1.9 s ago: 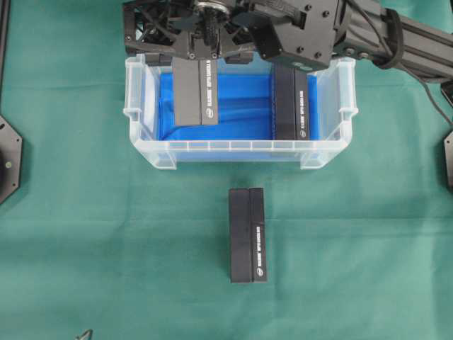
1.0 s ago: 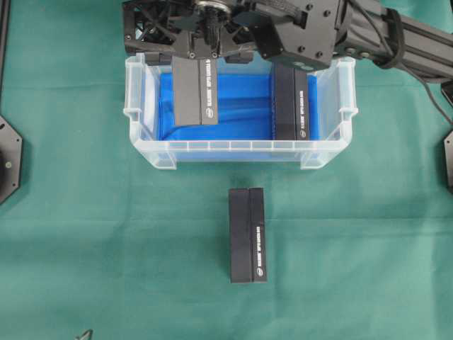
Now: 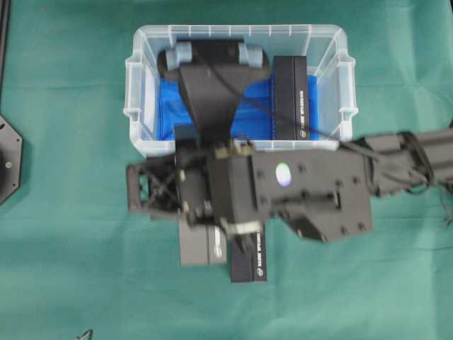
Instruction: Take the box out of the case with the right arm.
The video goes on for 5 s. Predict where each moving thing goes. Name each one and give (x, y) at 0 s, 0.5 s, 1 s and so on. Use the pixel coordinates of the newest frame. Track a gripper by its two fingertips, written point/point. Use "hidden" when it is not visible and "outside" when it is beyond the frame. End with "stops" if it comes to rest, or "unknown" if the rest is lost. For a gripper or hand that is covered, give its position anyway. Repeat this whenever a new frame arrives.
black camera box: (199, 195) (201, 207) (200, 211) (200, 211) (195, 228) (191, 242) (189, 249) (188, 246) (186, 240) stops
robot's right gripper: (175, 176)/(225, 178) (177, 195)/(227, 197) (175, 195)/(225, 197) (175, 195)/(225, 197) (170, 211)/(217, 212) (165, 233)/(206, 234) (169, 244)/(207, 245) (169, 236)/(206, 238) (165, 233)/(214, 234) (163, 220)/(215, 222) (171, 209)/(224, 208)

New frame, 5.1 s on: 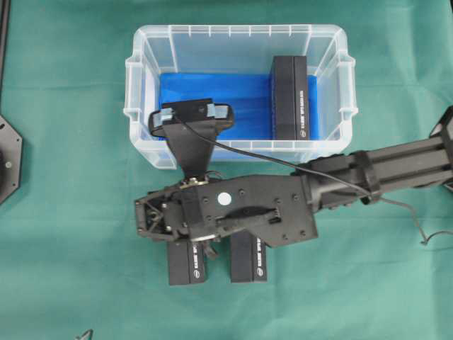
robot's right gripper: (178, 209)/(231, 208) (248, 206)/(303, 208) (358, 208)/(415, 214) (382, 206)/(438, 210) (381, 168)/(437, 170) (385, 101)/(440, 100) (386, 82)/(440, 81) (380, 81)/(433, 81) (298, 75)/(349, 73) (272, 82)/(323, 80) (277, 84)/(329, 82)

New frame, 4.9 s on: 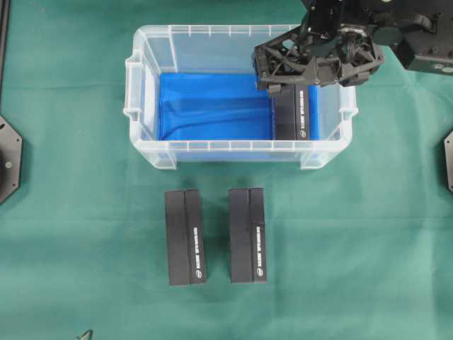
robot's right gripper: (277, 85)/(329, 82) (273, 84)/(325, 82) (273, 84)/(325, 82) (273, 84)/(325, 82) (272, 84)/(323, 82) (272, 88)/(323, 86) (273, 101)/(320, 98) (268, 107)/(314, 104) (276, 106)/(309, 106) (277, 107)/(311, 106) (278, 104)/(313, 103)

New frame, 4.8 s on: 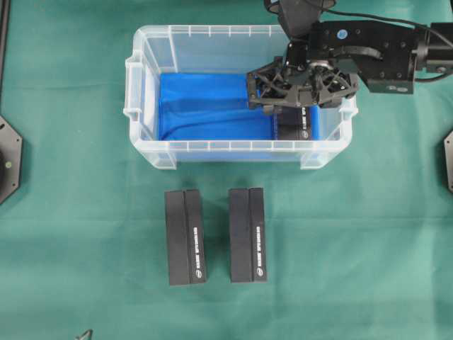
black camera box: (292, 99) (297, 96) (306, 80) (311, 69) (315, 66) (315, 66) (315, 66) (316, 67) (316, 67) (319, 106) (324, 180)
robot's right gripper: (277, 106)/(311, 106) (281, 92)/(318, 91) (289, 66)/(330, 65) (297, 49)/(342, 48) (297, 49)/(342, 49) (297, 50)/(342, 49) (297, 50)/(342, 49) (297, 50)/(341, 50) (297, 50)/(341, 49) (292, 88)/(337, 86) (306, 175)/(353, 174)

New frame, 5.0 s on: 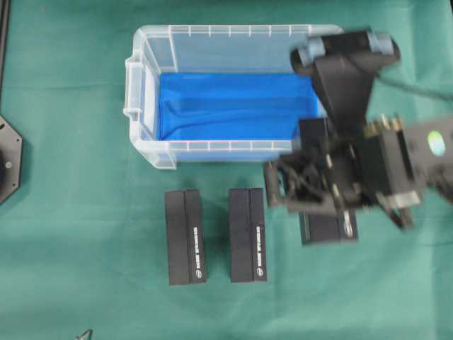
black camera box: (324, 181) (335, 224) (327, 226) (318, 229) (314, 233) (314, 237) (313, 241) stops
robot's right gripper: (306, 177)/(353, 176) (318, 220)/(366, 220) (310, 223)/(354, 223) (304, 227)/(341, 228) (303, 231)/(339, 233) (301, 234)/(337, 237) (300, 232)/(347, 235) (296, 231)/(344, 234) (305, 210)/(362, 211) (309, 205)/(367, 207) (371, 190)/(428, 193)

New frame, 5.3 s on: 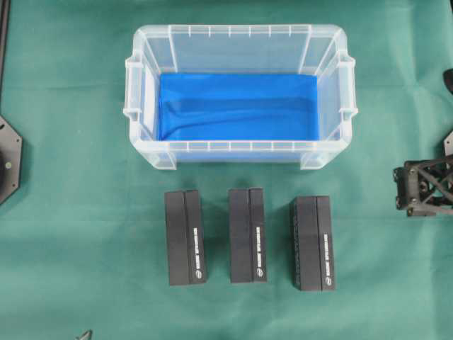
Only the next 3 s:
robot's right gripper: (407, 185)/outside (405, 170)/outside (411, 112)/outside (411, 86)/outside stops

